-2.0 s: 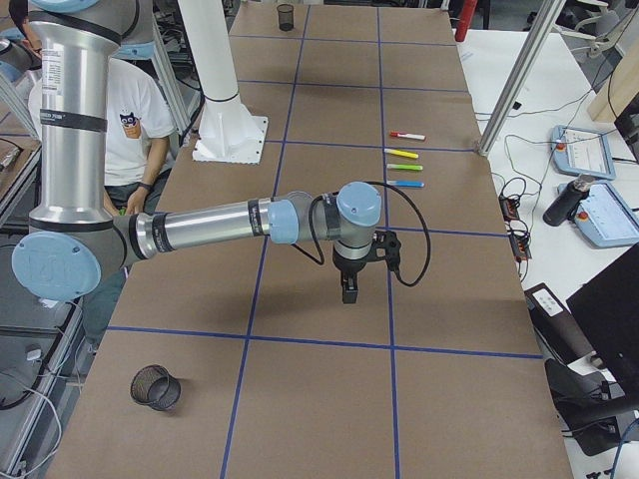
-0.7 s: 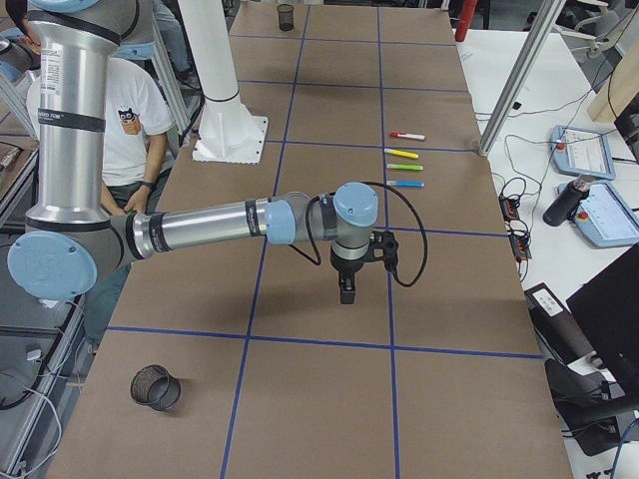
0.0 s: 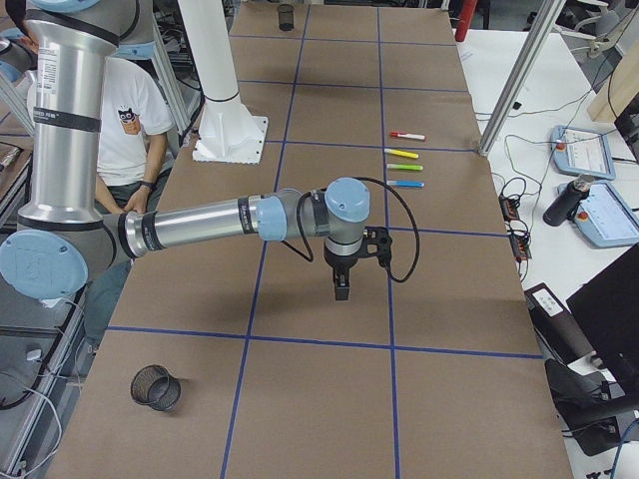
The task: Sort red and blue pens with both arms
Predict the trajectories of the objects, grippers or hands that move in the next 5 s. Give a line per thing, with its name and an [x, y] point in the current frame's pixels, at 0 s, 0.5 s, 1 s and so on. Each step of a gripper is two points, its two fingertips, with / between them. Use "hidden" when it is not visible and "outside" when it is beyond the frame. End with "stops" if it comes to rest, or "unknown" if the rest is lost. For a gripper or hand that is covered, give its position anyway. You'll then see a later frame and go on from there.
robot's left gripper: outside/[345, 0] outside/[346, 0] outside outside outside/[350, 0] [371, 15]/[369, 23] [387, 55]/[385, 63] [394, 85]/[393, 95] [396, 109]/[395, 120] [398, 122]/[397, 132] [394, 127]/[394, 136]
robot's right gripper: [338, 264]/[340, 296] [338, 258]/[341, 290] [339, 255]/[342, 287] [340, 254]/[343, 286] [339, 254]/[343, 286] [341, 250]/[345, 281] [341, 249]/[345, 280] [340, 250]/[344, 280] [339, 253]/[344, 284] [341, 260]/[346, 290] [341, 260]/[346, 290]

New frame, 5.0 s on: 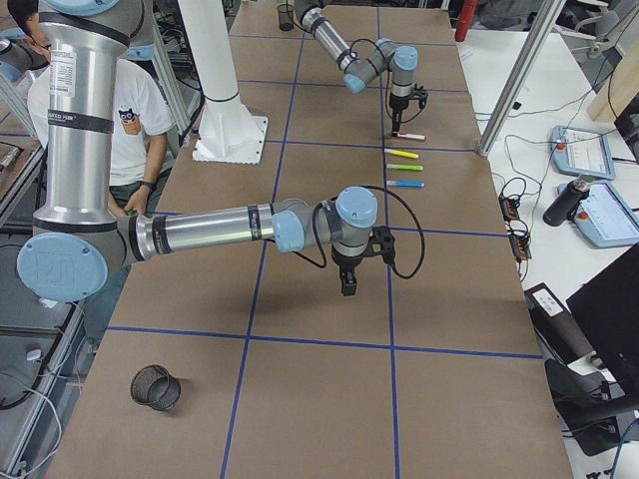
red and white pen: [407, 136] [407, 135] [407, 135] [405, 121] [405, 90] [406, 55] [407, 20] hidden hidden hidden hidden
robot's left gripper: [394, 127]/[393, 136] [392, 130]/[392, 137] [392, 133]/[392, 135] [391, 119]/[391, 122] [393, 91]/[393, 93] [403, 49]/[403, 51] [392, 22]/[392, 24] [379, 9]/[379, 12] outside outside outside

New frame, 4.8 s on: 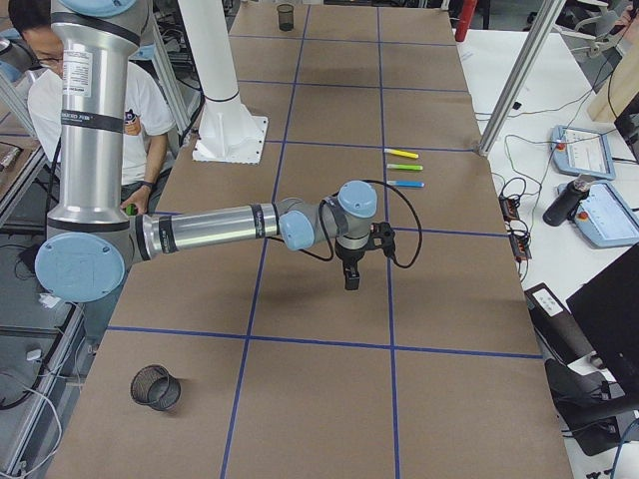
robot's left gripper: outside outside outside outside outside outside outside outside outside outside/[336, 0] outside
robot's right gripper: [344, 259]/[349, 287] [344, 257]/[350, 285] [344, 256]/[350, 283] [342, 256]/[348, 283] [342, 256]/[347, 284] [341, 258]/[347, 285] [342, 259]/[348, 286] [343, 258]/[348, 285] [346, 255]/[352, 282] [356, 248]/[363, 275] [376, 222]/[380, 247]

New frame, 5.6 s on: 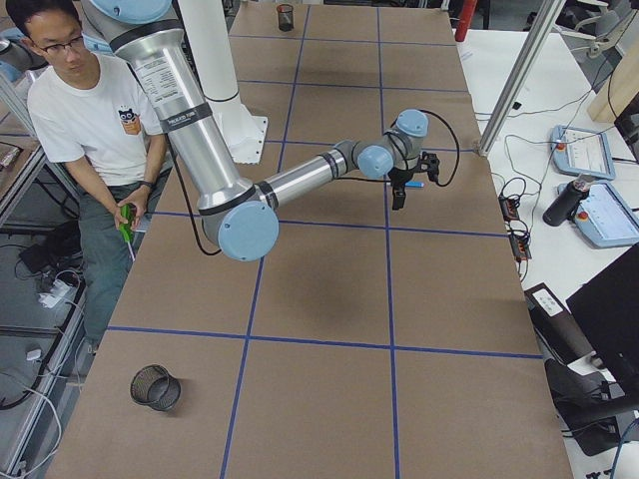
blue pen: [405, 184] [405, 184] [405, 184] [406, 183] [409, 182] [409, 200] [409, 229] [390, 271] [352, 326] [313, 382] hidden
robot's right gripper: [393, 188]/[395, 209] [397, 173]/[397, 192] [391, 173]/[390, 189] [390, 179]/[390, 189] [389, 183]/[389, 186] [400, 181]/[400, 185] [392, 207]/[390, 211] [382, 276]/[381, 281] [348, 353]/[348, 359] [291, 392]/[291, 399] [227, 370]/[227, 378]

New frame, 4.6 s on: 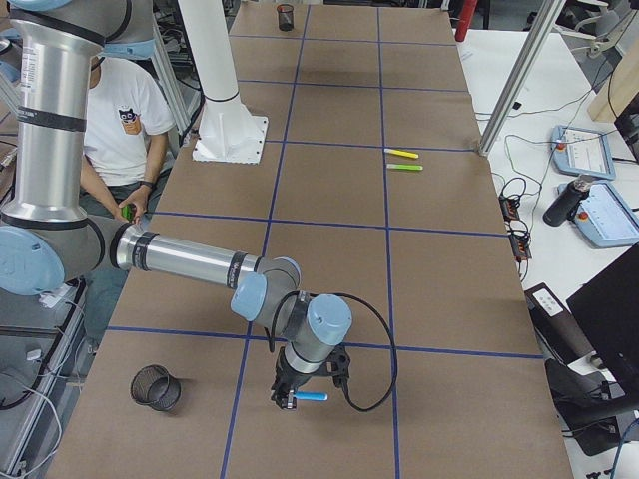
blue pen: [305, 395] hidden hidden hidden hidden [138, 382] [141, 383] [146, 386] [149, 386] stops
robot's right gripper: [276, 390]/[277, 397] [213, 366]/[212, 373] [151, 361]/[148, 369] [114, 360]/[111, 367] [110, 365]/[106, 372] [119, 369]/[116, 376] [120, 372]/[116, 380] [128, 369]/[123, 378] [154, 356]/[136, 396] [210, 365]/[203, 406] [266, 357]/[272, 397]

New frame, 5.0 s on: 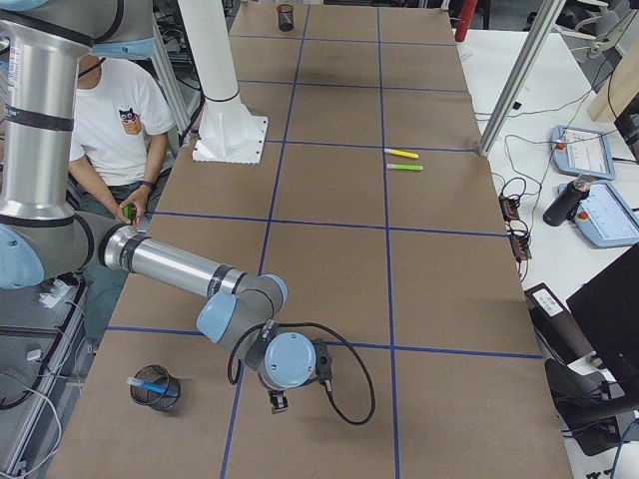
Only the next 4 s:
robot's left gripper: outside outside outside outside outside stops
robot's right gripper: [269, 357]/[275, 396] [326, 342]/[332, 381] [352, 322]/[359, 359] [368, 305]/[374, 340] [372, 295]/[378, 328] [361, 291]/[367, 324] [356, 292]/[361, 325] stops

